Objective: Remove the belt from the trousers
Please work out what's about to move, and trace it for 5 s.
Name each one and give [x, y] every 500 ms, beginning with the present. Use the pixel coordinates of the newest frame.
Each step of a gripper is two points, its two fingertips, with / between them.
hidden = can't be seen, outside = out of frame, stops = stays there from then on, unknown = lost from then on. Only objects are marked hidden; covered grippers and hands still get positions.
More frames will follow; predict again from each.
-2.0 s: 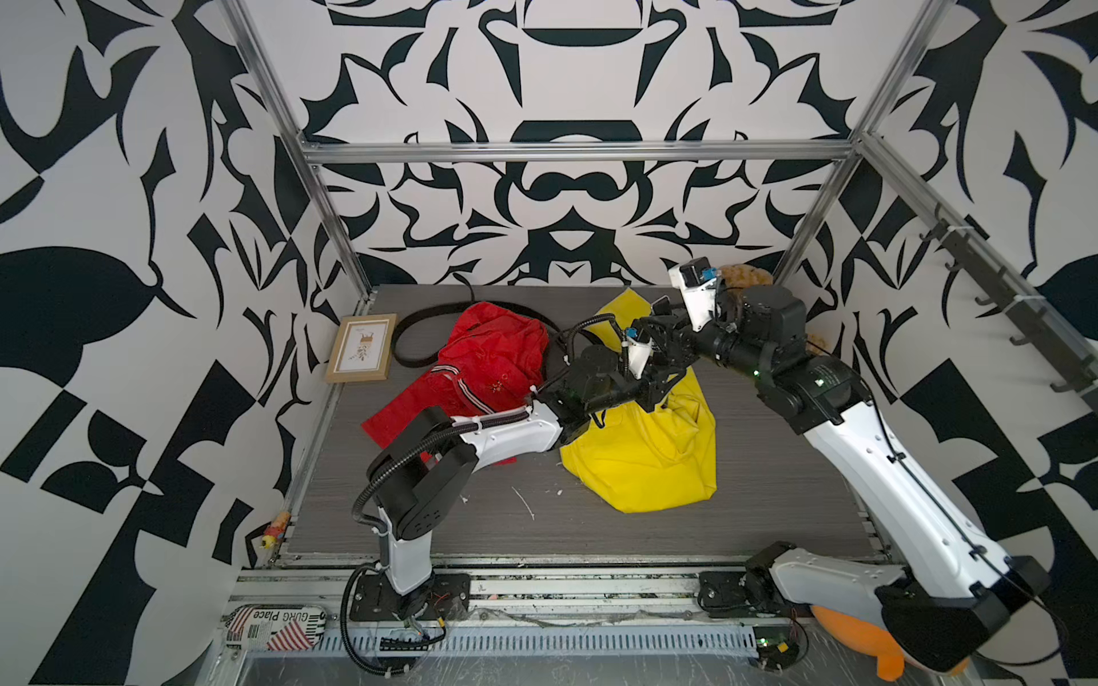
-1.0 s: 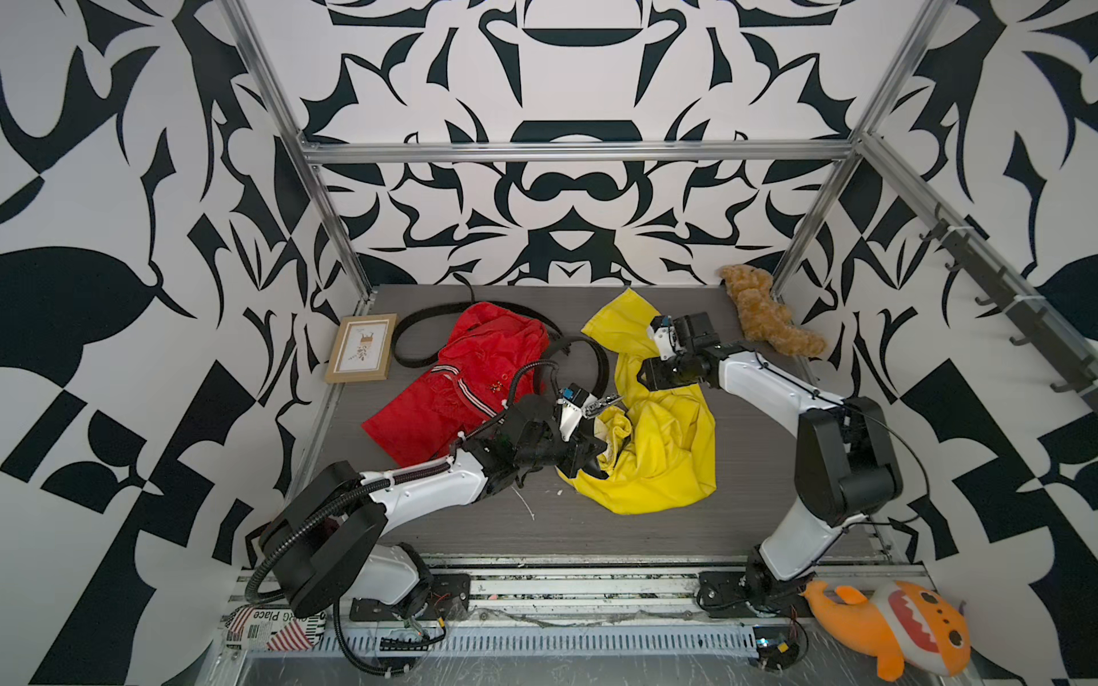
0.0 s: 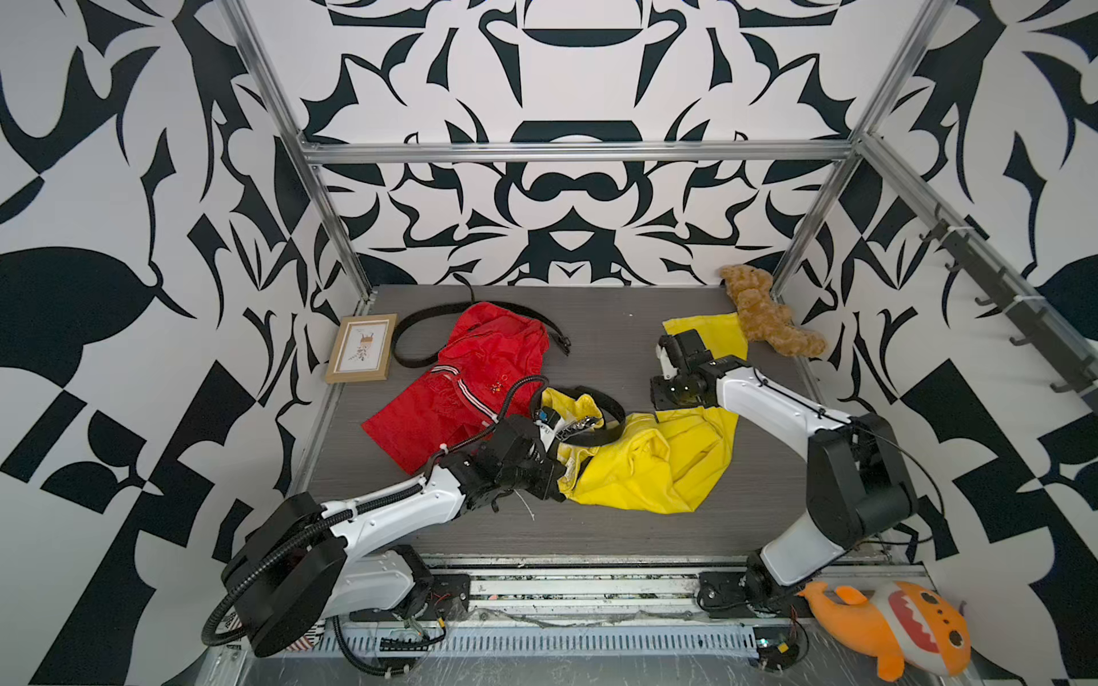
black belt with ornate buckle: [594, 415] [594, 422] [595, 422] [614, 393] [572, 396] [570, 411] [570, 412] [573, 412] [576, 409] [572, 391] [557, 375]
yellow trousers: [659, 436] [661, 434] [661, 434] [669, 418] [680, 418] stops
robot's left gripper: [563, 468]/[564, 468] [566, 466]/[567, 467] [561, 460]/[563, 460] [528, 411]/[530, 411] [442, 384]/[443, 384] [437, 410]/[465, 404] [514, 377]/[552, 393] [562, 398]/[588, 417] [579, 413]/[585, 418] [556, 383]/[556, 383] [522, 372]/[522, 373]
robot's right gripper: [649, 400]/[665, 398] [584, 405]/[601, 398] [598, 411]/[617, 398] [673, 362]/[697, 352] [701, 370]/[726, 363] [703, 383]/[728, 376] [699, 385]/[724, 378] stops

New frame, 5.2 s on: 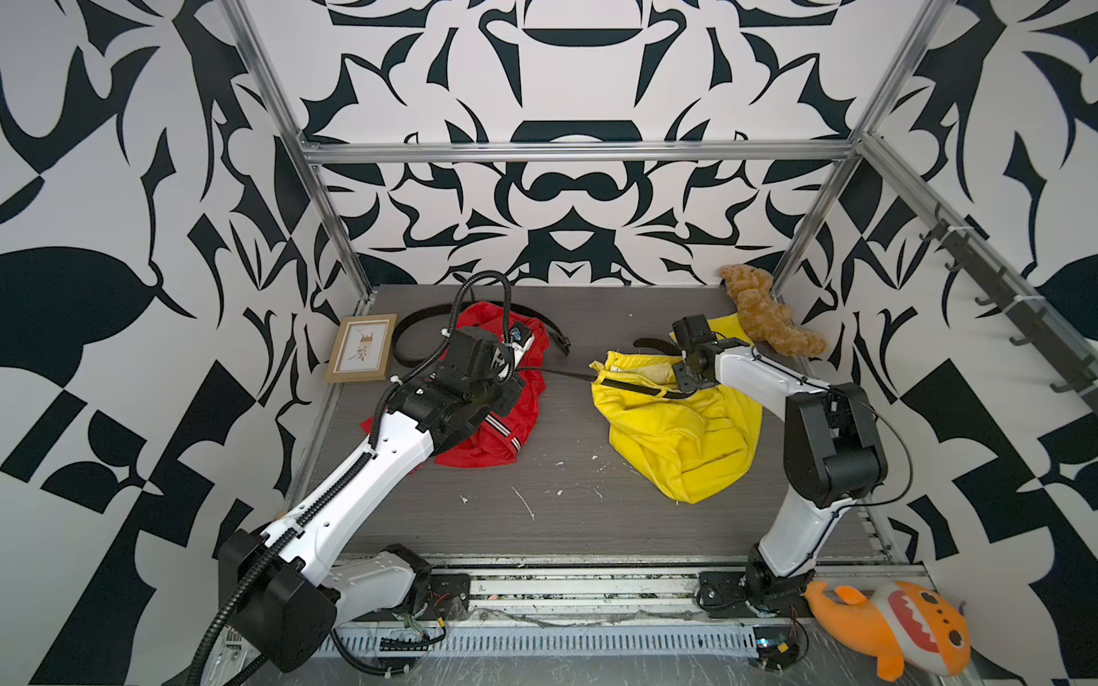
black belt with ornate buckle: [549, 370] [535, 369] [528, 382] [522, 396] [549, 398] [549, 409] [549, 416] [544, 421] [521, 400] [486, 360] [477, 342]
robot's left gripper: [511, 372]/[512, 373] [477, 365]/[479, 365] [465, 375]/[466, 375] [480, 406]/[493, 408] [541, 364]/[575, 390] [580, 393]/[588, 402] [583, 401]/[584, 402] [583, 404]/[583, 406] [558, 382]/[558, 383] [455, 330]/[457, 330] [400, 296]/[402, 296]
robot's right gripper: [689, 382]/[715, 375] [684, 378]/[711, 372] [680, 376]/[707, 371] [697, 393]/[721, 389] [707, 398]/[730, 394] [701, 393]/[731, 389] [678, 371]/[710, 367] [676, 373]/[701, 369] [682, 367]/[708, 363] [734, 373]/[762, 372] [731, 382]/[758, 380]

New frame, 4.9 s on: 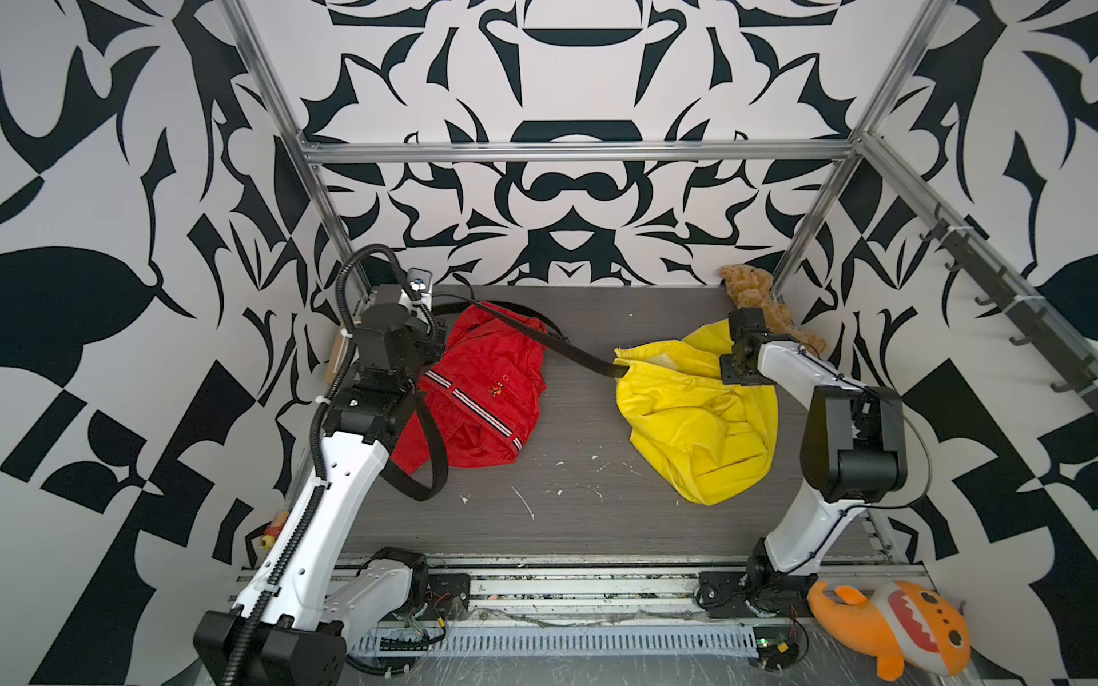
black belt with ornate buckle: [460, 348] [543, 318] [627, 287] [658, 299] [637, 359] [621, 394] [614, 406] [635, 460] [637, 442] [631, 431] [625, 419]
yellow trousers: [700, 413] [685, 419] [671, 424] [667, 426] [674, 424] [678, 424] [676, 424] [700, 461] [695, 460] [686, 446] [676, 432]
robot's left gripper: [419, 305]/[420, 305] [442, 241]/[444, 241] [593, 141]/[595, 143] [659, 209]/[660, 210] [642, 300]/[643, 301] [634, 345]/[635, 346] [629, 372]/[630, 372] [668, 426]/[669, 427] [641, 378]/[660, 410] [618, 355]/[650, 390] [571, 380]/[607, 407]
robot's right gripper: [731, 379]/[759, 378] [714, 386]/[740, 385] [667, 394]/[691, 392] [666, 385]/[697, 386] [703, 386]/[738, 393] [683, 357]/[715, 367] [689, 351]/[724, 360] [700, 363]/[736, 374] [710, 379]/[743, 392] [680, 451]/[708, 466] [655, 414]/[680, 428]

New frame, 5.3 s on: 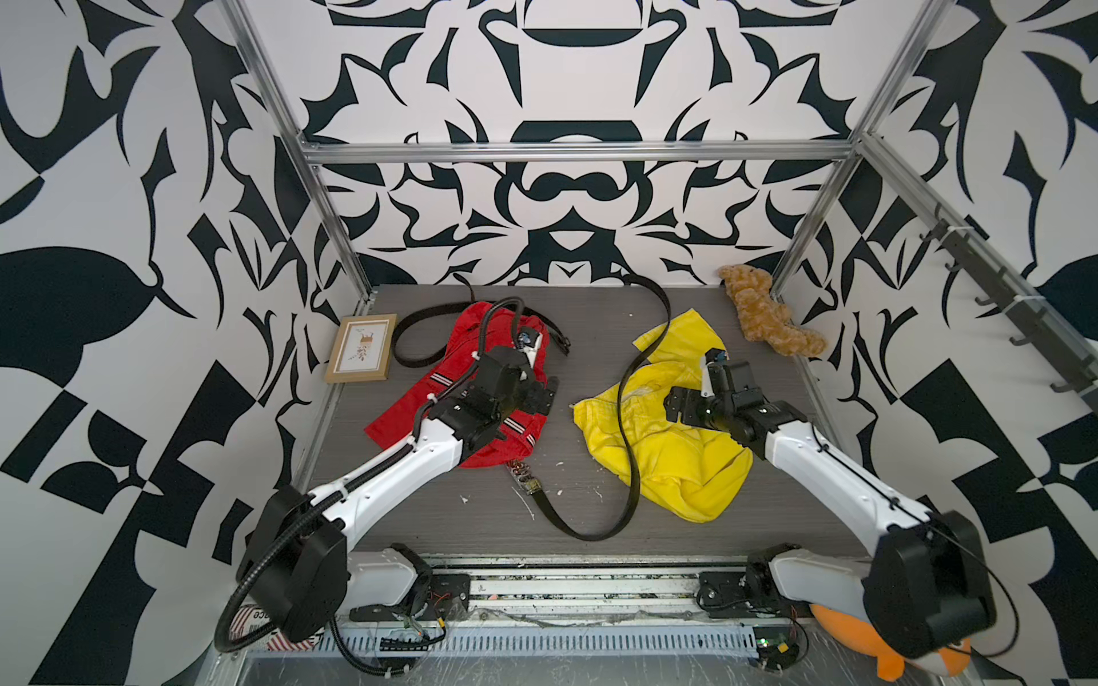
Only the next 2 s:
robot's left gripper: [513, 362]/[554, 379] [435, 381]/[478, 385] [425, 371]/[469, 376] [429, 382]/[471, 386] [425, 387]/[467, 389]
robot's right gripper: [664, 403]/[703, 411] [686, 397]/[728, 393] stops

